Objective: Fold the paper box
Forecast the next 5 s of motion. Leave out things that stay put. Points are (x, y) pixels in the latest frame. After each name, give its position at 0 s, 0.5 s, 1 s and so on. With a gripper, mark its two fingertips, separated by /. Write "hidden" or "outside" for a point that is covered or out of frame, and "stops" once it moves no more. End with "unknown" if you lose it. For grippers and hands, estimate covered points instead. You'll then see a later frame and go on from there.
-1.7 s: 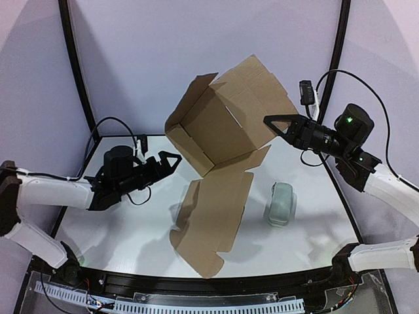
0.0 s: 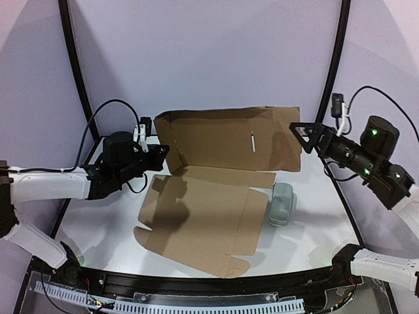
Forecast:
brown cardboard box: (213, 183) (203, 192) (199, 197) (195, 202) (189, 208) (184, 214) (182, 216) (185, 205) (185, 201) (186, 201) (188, 200)
left gripper: (170, 147)/(167, 150) (163, 150)/(159, 152) (166, 151)/(163, 152) (170, 151)/(166, 152) (168, 156)/(164, 157) (165, 162)/(161, 163) (162, 165)/(158, 165) (154, 160)/(151, 160) stops
right gripper: (289, 127)/(291, 123) (280, 127)/(281, 123) (235, 117)/(234, 112) (192, 108)/(190, 104) (182, 130)/(180, 126) (176, 138)/(174, 134) (171, 142)/(169, 139) (232, 100)/(233, 97) (247, 136)/(248, 134) (238, 153)/(239, 150) (235, 149)/(236, 147)

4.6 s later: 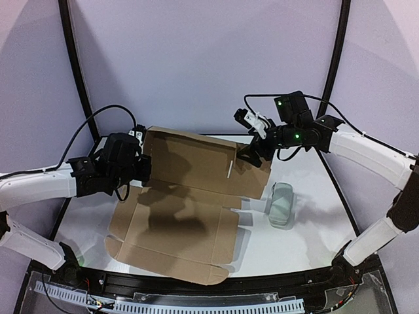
brown cardboard box: (186, 201) (187, 200) (188, 189) (191, 174) (194, 163) (196, 152) (197, 155) (199, 159) (195, 163) (193, 170) (196, 189)
left gripper: (151, 160)/(147, 160) (152, 159)/(148, 160) (147, 154)/(143, 155) (141, 147)/(137, 149) (138, 143)/(134, 146) (134, 140)/(131, 143) (136, 141)/(133, 144) (139, 142)/(136, 145) (135, 145)/(132, 147) (133, 151)/(130, 153) (141, 156)/(139, 158)
right gripper: (236, 156)/(237, 153) (235, 147)/(236, 145) (252, 143)/(254, 140) (269, 142)/(270, 140) (258, 139)/(259, 136) (247, 135)/(247, 133) (236, 137)/(238, 135) (226, 137)/(227, 135) (245, 134)/(246, 131) (276, 127)/(277, 124) (281, 116)/(283, 113)

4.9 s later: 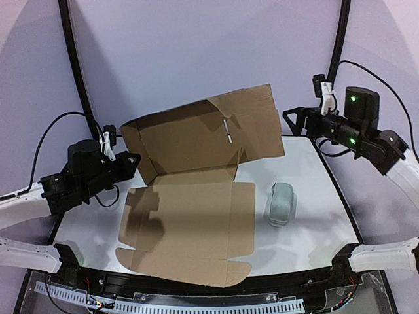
brown cardboard box: (195, 188) (195, 196) (190, 198) (189, 197) (192, 193) (196, 189) (203, 184) (205, 181) (202, 181) (198, 184) (192, 193)
left gripper: (141, 156)/(138, 158) (146, 156)/(144, 158) (151, 156)/(148, 158) (151, 156)/(148, 158) (151, 155)/(148, 157) (151, 154)/(149, 156) (153, 151)/(150, 153) (155, 150)/(152, 152) (158, 150)/(154, 152) (157, 152)/(153, 154) (152, 156)/(149, 157)
right gripper: (282, 115)/(283, 112) (267, 125)/(268, 122) (243, 138)/(243, 134) (231, 142)/(231, 139) (222, 143)/(222, 140) (219, 142)/(221, 140) (229, 137)/(233, 136) (229, 135)/(234, 133) (224, 136)/(228, 135) (221, 136)/(225, 135) (217, 133)/(221, 132)

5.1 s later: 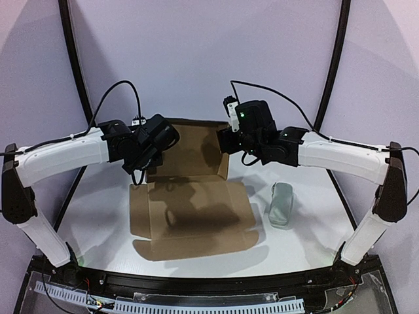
brown cardboard box: (191, 194) (191, 199) (193, 203) (197, 204) (198, 206) (198, 208) (198, 209) (199, 209) (199, 207) (197, 205) (182, 214)
left gripper: (152, 156)/(149, 158) (156, 164)/(152, 165) (161, 173)/(157, 173) (165, 180)/(161, 180) (166, 184)/(162, 184) (166, 186)/(162, 186) (166, 187)/(162, 187) (166, 187)/(162, 187) (168, 182)/(164, 182) (172, 172)/(168, 172) (172, 169)/(168, 168)
right gripper: (217, 133)/(221, 132) (226, 127)/(229, 124) (230, 124)/(233, 120) (221, 133)/(223, 130) (216, 144)/(218, 140) (211, 151)/(213, 149) (208, 152)/(209, 149) (206, 152)/(208, 149) (212, 141)/(213, 138) (230, 122)/(231, 120) (248, 137)/(249, 135)

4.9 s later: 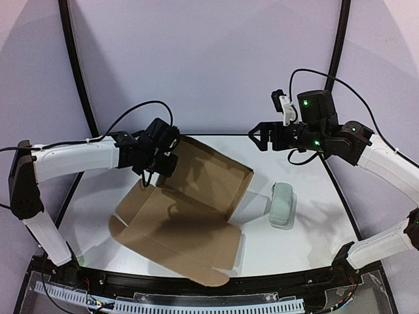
brown cardboard box: (185, 212) (162, 229) (177, 220) (193, 214) (194, 215) (178, 206) (166, 188) (162, 178) (162, 178) (164, 176) (171, 168)
left gripper: (172, 167)/(168, 166) (174, 183)/(171, 180) (183, 180)/(179, 179) (192, 134)/(184, 140) (103, 114)/(103, 124) (95, 148)/(93, 154) (81, 156)/(79, 160) (80, 171)/(79, 174) (109, 197)/(109, 200) (137, 194)/(136, 197) (140, 172)/(139, 177)
right gripper: (248, 135)/(249, 133) (247, 151)/(248, 148) (251, 160)/(251, 157) (252, 175)/(252, 172) (243, 245)/(244, 242) (190, 268)/(191, 265) (136, 243)/(138, 240) (131, 209)/(133, 206) (173, 189)/(174, 186) (200, 162)/(201, 160) (204, 189)/(205, 186)

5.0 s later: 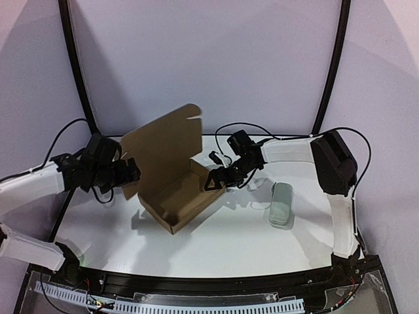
pale green zippered case: (281, 204) (281, 204) (281, 204) (281, 204) (280, 204) (281, 192) (247, 181) (204, 175) (177, 175) (180, 182) (181, 182)
left gripper: (140, 171)/(139, 176) (140, 157)/(139, 161) (139, 142)/(139, 146) (134, 146)/(133, 150) (135, 147)/(134, 150) (137, 146)/(136, 149) (138, 142)/(137, 145) (139, 136)/(138, 139) (140, 132)/(139, 136) (137, 140)/(136, 144) (133, 148)/(132, 152)
right gripper: (204, 190)/(206, 187) (227, 181)/(228, 178) (249, 173)/(251, 169) (269, 195)/(281, 194) (272, 203)/(288, 206) (275, 196)/(290, 200) (246, 189)/(257, 186) (207, 183)/(213, 173) (183, 182)/(184, 167) (186, 180)/(188, 161) (189, 173)/(191, 150)

